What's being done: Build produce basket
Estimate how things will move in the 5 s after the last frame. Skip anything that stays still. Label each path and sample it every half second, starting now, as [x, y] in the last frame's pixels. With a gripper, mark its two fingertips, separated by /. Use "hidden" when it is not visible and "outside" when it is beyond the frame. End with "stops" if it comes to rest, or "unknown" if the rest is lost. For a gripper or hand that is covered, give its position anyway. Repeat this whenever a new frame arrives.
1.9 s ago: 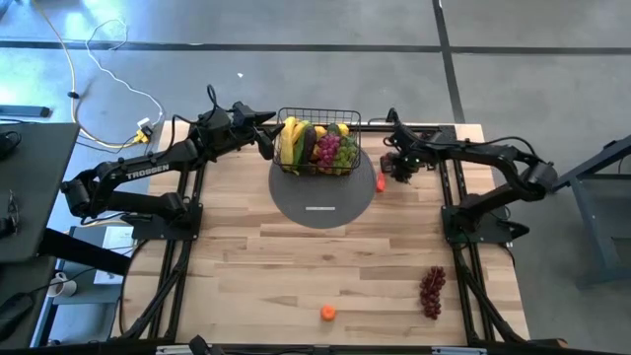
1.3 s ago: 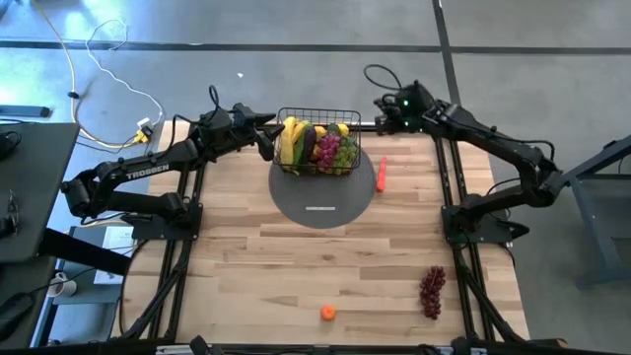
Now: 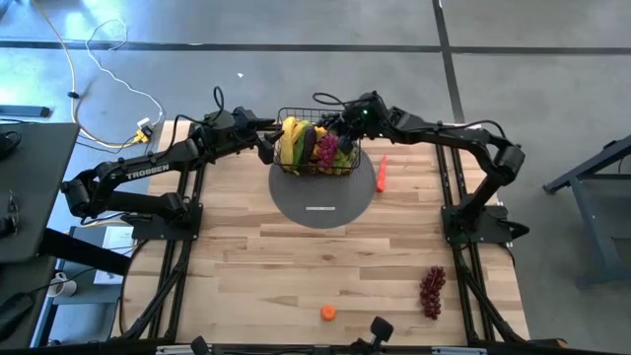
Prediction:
robot's left gripper: [275, 122]/[283, 131] [275, 122]/[283, 131] [276, 123]/[284, 131] [287, 139]/[292, 150] [294, 151]/[298, 164] [300, 164]/[301, 179] [305, 201]/[302, 222] [320, 245]/[313, 266] [328, 270]/[316, 289] [334, 283]/[322, 301] [334, 302]/[322, 320]
robot's right gripper: [338, 127]/[338, 127] [338, 127]/[341, 124] [340, 126]/[347, 120] [344, 131]/[351, 126] [345, 136]/[353, 131] [354, 146]/[362, 140] [355, 166]/[364, 160] [358, 176]/[367, 170] [360, 170]/[370, 167] stops

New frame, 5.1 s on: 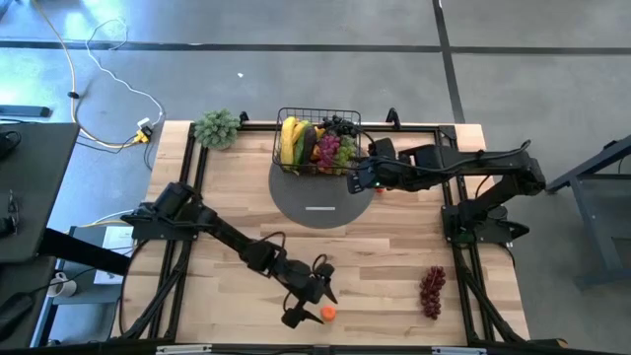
small orange: [328, 313] [328, 313] [328, 313] [328, 313] [328, 313] [329, 311] [333, 292] [338, 245] [326, 191] [314, 159] hidden
robot's left gripper: [335, 305]/[324, 323] [337, 304]/[327, 322] [335, 306]/[325, 324] [335, 306]/[325, 323] [334, 305]/[325, 322] [333, 310]/[327, 320] [335, 295]/[332, 303] [343, 244]/[343, 251] [331, 188]/[332, 196] [308, 147]/[310, 154] [300, 146]/[303, 152]
robot's right gripper: [357, 171]/[368, 169] [358, 178]/[368, 175] [357, 178]/[368, 175] [357, 179]/[368, 176] [357, 179]/[368, 176] [357, 179]/[368, 176] [358, 178]/[368, 175] [362, 166]/[372, 161] [368, 149]/[378, 145] [371, 144]/[381, 142] [374, 154]/[385, 154]

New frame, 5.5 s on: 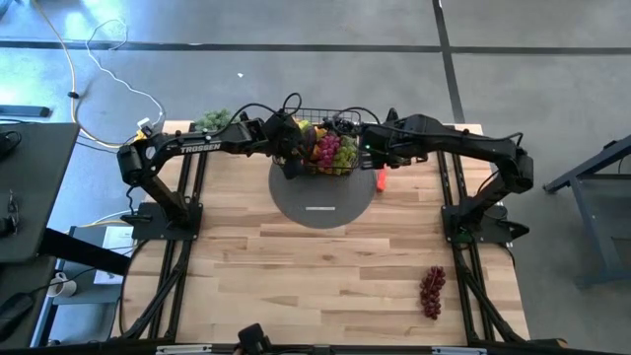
red chili pepper: [382, 175] [382, 175] [382, 175] [382, 175] [382, 175] [383, 175] [384, 169] [381, 149] [373, 121] [362, 99] [318, 107]
robot's left gripper: [298, 145]/[302, 157] [296, 138]/[301, 152] [289, 122]/[296, 137] [286, 116]/[294, 131] [283, 112]/[291, 126] [284, 109]/[292, 123] [279, 104]/[288, 119] [268, 94]/[277, 108] [266, 92]/[276, 106] [275, 100]/[285, 114] [270, 118]/[278, 131]
robot's right gripper: [378, 162]/[389, 160] [395, 159]/[406, 157] [398, 162]/[409, 160] [381, 176]/[390, 176] [377, 181]/[386, 182] [376, 185]/[384, 186] [382, 182]/[384, 183] [381, 166]/[383, 167] [370, 133]/[372, 134] [356, 110]/[358, 110] [319, 119]/[321, 118]

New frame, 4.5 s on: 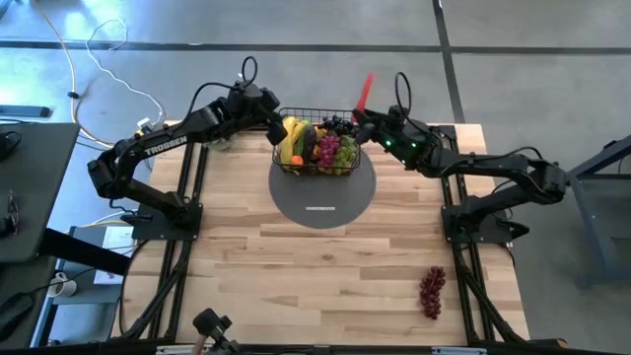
red chili pepper: [362, 99] [318, 107] [300, 128] [301, 133] [300, 140] stops
robot's left gripper: [275, 100]/[285, 114] [270, 118]/[278, 131] [266, 127]/[274, 140] [266, 127]/[274, 140] [266, 127]/[274, 140] [260, 134]/[268, 147] [261, 152]/[267, 166] [263, 163]/[269, 177] [260, 158]/[268, 171] [262, 163]/[270, 175] [265, 171]/[273, 184]
robot's right gripper: [356, 110]/[358, 110] [319, 119]/[321, 118] [299, 140]/[301, 139] [298, 144]/[301, 144] [295, 147]/[302, 146] [302, 150]/[310, 148] [322, 171]/[331, 167] [358, 196]/[368, 191] [386, 217]/[396, 211] [400, 237]/[411, 233] [414, 258]/[429, 255]

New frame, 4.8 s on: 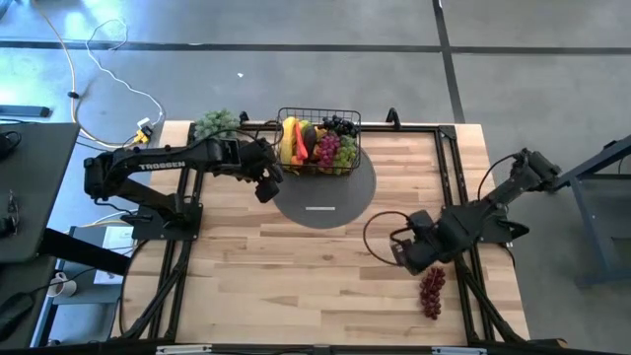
dark red grape bunch: [432, 292] hidden hidden hidden hidden [411, 285] [390, 243] [367, 199] [346, 156] [334, 141] [327, 143]
robot's left gripper: [264, 168]/[272, 181] [267, 176]/[275, 188] [267, 177]/[275, 190] [267, 177]/[275, 190] [267, 177]/[275, 190] [267, 179]/[276, 191] [275, 183]/[283, 194] [272, 177]/[279, 187] [263, 155]/[271, 164] [266, 133]/[274, 143] [268, 129]/[274, 140]
robot's right gripper: [407, 249]/[420, 244] [424, 272]/[440, 270] [424, 290]/[440, 287] [427, 300]/[442, 297] [431, 299]/[434, 299] [414, 280]/[415, 280] [393, 243]/[393, 243] [371, 199]/[371, 199] [346, 154]/[346, 154] [338, 132]/[338, 132] [331, 143]/[331, 143]

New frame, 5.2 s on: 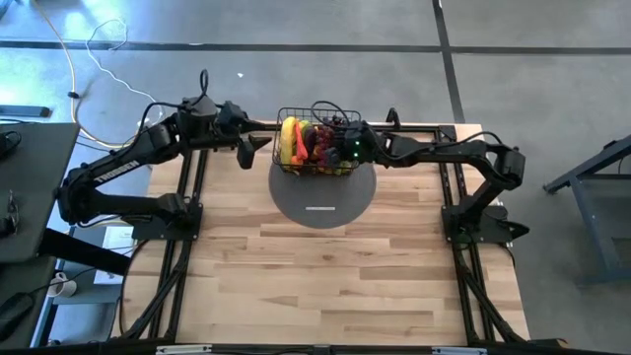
robot's left gripper: [266, 127]/[272, 138] [259, 127]/[264, 139] [246, 132]/[251, 146] [242, 143]/[246, 155] [236, 155]/[240, 165] [246, 165]/[248, 175] [252, 186]/[251, 197] [252, 192]/[252, 203] [251, 189]/[252, 201] [250, 184]/[251, 198] [249, 181]/[251, 194]
robot's right gripper: [330, 147]/[330, 147] [326, 144]/[334, 141] [321, 135]/[329, 131] [316, 123]/[326, 117] [320, 112]/[330, 106] [341, 107]/[352, 102] [363, 94]/[375, 89] [383, 96]/[394, 90] [381, 121]/[391, 115] [396, 146]/[404, 140] [401, 165]/[407, 159]

